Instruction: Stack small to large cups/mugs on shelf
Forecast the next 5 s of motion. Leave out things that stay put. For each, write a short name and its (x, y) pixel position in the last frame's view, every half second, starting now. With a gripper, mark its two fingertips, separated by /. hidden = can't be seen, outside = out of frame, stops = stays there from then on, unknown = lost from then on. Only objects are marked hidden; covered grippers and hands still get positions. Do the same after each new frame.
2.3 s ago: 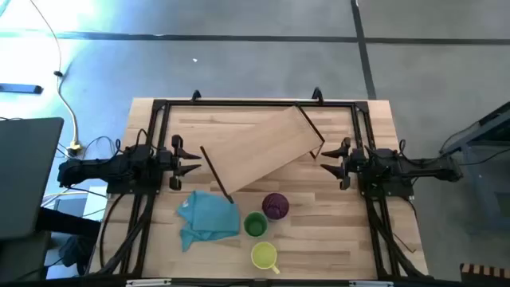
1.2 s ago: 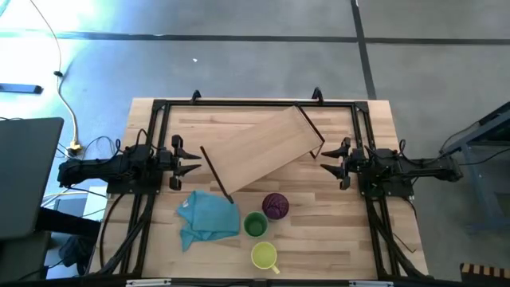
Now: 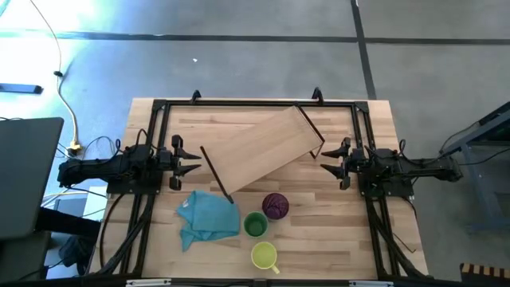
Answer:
robot's right gripper: (320, 165)/(320, 154) (320, 165)/(320, 154) (320, 165)/(320, 154) (320, 165)/(320, 154) (320, 165)/(320, 154) (320, 165)/(320, 154) (320, 163)/(321, 153) (320, 158)/(322, 148) (334, 142)/(333, 135) (337, 138)/(333, 134) (333, 140)/(330, 137)

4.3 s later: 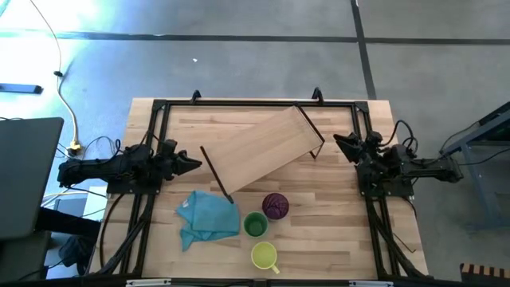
robot's left gripper: (202, 164)/(200, 166) (201, 160)/(200, 160) (194, 168)/(191, 169) (182, 180)/(176, 180) (171, 169)/(164, 174) (214, 182)/(211, 190) (218, 218)/(217, 225) (231, 247)/(234, 253) (238, 239)/(242, 243) (249, 251)/(254, 255) (248, 249)/(252, 253)
robot's right gripper: (336, 141)/(333, 135) (334, 140)/(331, 136) (332, 141)/(330, 137) (330, 142)/(328, 139) (329, 145)/(328, 139) (326, 148)/(327, 141) (325, 148)/(326, 141) (328, 150)/(328, 142) (333, 147)/(331, 140) (352, 164)/(345, 153) (361, 163)/(355, 151)

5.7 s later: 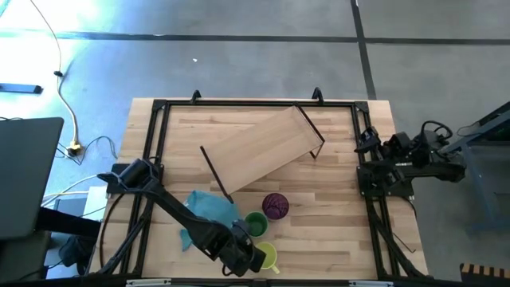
yellow mug: (265, 256) (263, 258) (260, 261) (256, 249) (256, 214) (259, 185) (261, 163) (261, 178) (261, 195) (258, 210) (255, 212)
robot's left gripper: (251, 251)/(256, 254) (250, 250)/(255, 253) (251, 255)/(251, 255) (243, 244)/(243, 244) (249, 191)/(249, 191) (252, 160)/(252, 160) (249, 151)/(249, 151) (247, 172)/(247, 172) (245, 186)/(245, 186) (242, 205)/(242, 205) (244, 200)/(244, 200)
robot's right gripper: (361, 164)/(354, 152) (359, 164)/(353, 152) (359, 164)/(352, 153) (356, 165)/(350, 153) (352, 167)/(346, 156) (348, 170)/(342, 160) stops

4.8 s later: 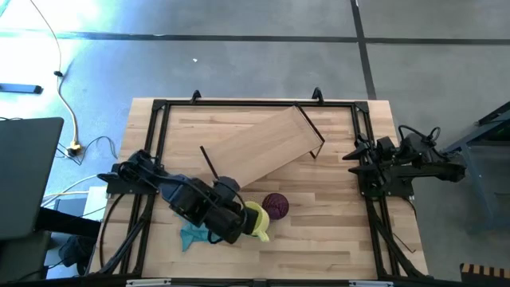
yellow mug: (254, 219) (257, 201) (254, 163) (253, 157) (257, 168) (256, 173) (241, 161) (240, 167) (236, 164) (234, 161) (232, 161)
robot's left gripper: (240, 210)/(240, 210) (248, 184)/(248, 184) (247, 147)/(247, 147) (245, 145)/(245, 145) (243, 172)/(243, 172) (245, 147)/(245, 147) (229, 148)/(229, 148) (228, 158)/(228, 158) (227, 155)/(227, 155) stops

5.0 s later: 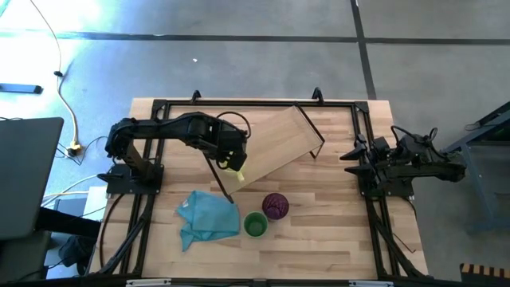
robot's left gripper: (223, 154)/(223, 154) (224, 152)/(224, 152) (224, 153)/(224, 153) (226, 154)/(226, 154) (226, 155)/(226, 155) (225, 154)/(226, 155) (224, 153)/(228, 155) (226, 152)/(232, 155) (219, 146)/(226, 150) (224, 127)/(231, 131) (248, 173)/(246, 185)

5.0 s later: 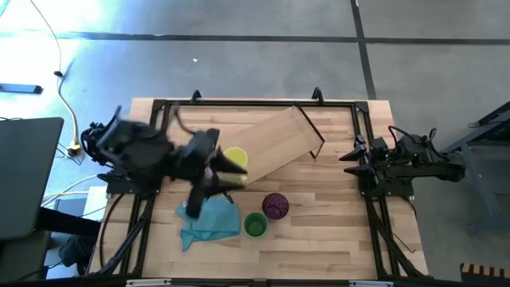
robot's left gripper: (248, 173)/(246, 185) (241, 248)/(231, 265) outside (248, 273)/outside (186, 235)/(179, 250) (122, 204)/(111, 215) (149, 208)/(137, 218) (174, 217)/(163, 227) (193, 234)/(185, 242) (212, 230)/(209, 237) (219, 225)/(221, 232)
robot's right gripper: (343, 170)/(339, 160) (344, 169)/(339, 160) (345, 169)/(340, 160) (349, 169)/(343, 160) (343, 162)/(337, 153) (316, 167)/(309, 158) (295, 193)/(287, 183) (288, 206)/(281, 195) (281, 212)/(273, 202) (279, 214)/(272, 203) (285, 209)/(277, 196)

